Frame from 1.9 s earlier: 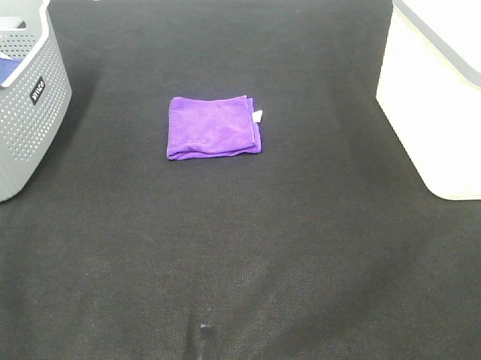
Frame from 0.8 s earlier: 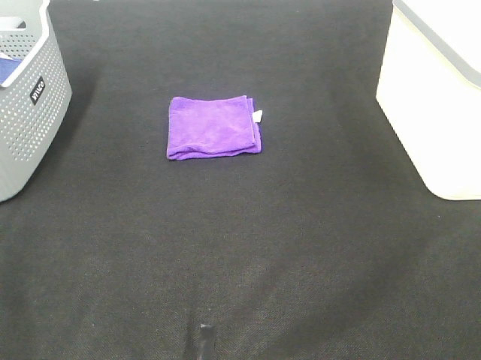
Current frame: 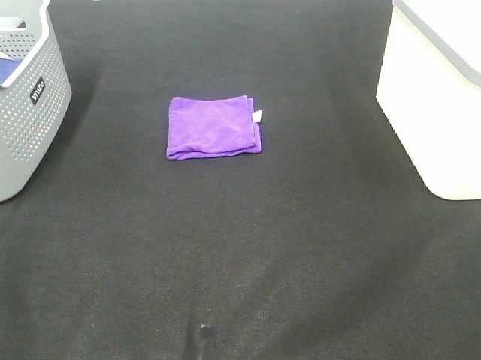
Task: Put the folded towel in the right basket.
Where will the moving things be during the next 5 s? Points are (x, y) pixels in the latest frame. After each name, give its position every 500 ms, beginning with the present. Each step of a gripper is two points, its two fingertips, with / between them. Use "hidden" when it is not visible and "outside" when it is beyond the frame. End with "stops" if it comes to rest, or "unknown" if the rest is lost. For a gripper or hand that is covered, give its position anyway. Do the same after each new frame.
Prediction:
black robot gripper: outside outside outside outside outside (452, 22)/(479, 34) (349, 18)/(401, 30) (252, 63)/(306, 77) (235, 108)/(282, 122) (243, 108)/(283, 129) (239, 112)/(277, 132)

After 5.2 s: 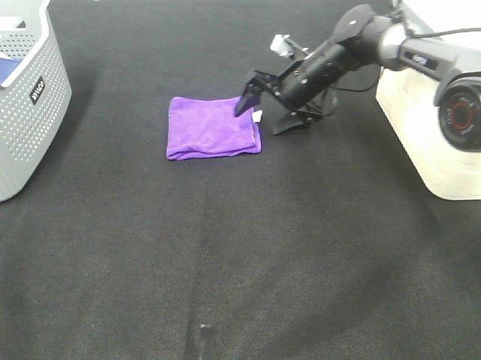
folded purple towel: (213, 128) (206, 128) (201, 122) hidden hidden (467, 6) hidden hidden hidden hidden hidden
black robot gripper: (236, 115)/(274, 133) (208, 124)/(237, 135) (206, 116)/(218, 121) outside outside outside (462, 24)/(479, 27) (455, 6)/(479, 9) outside outside outside

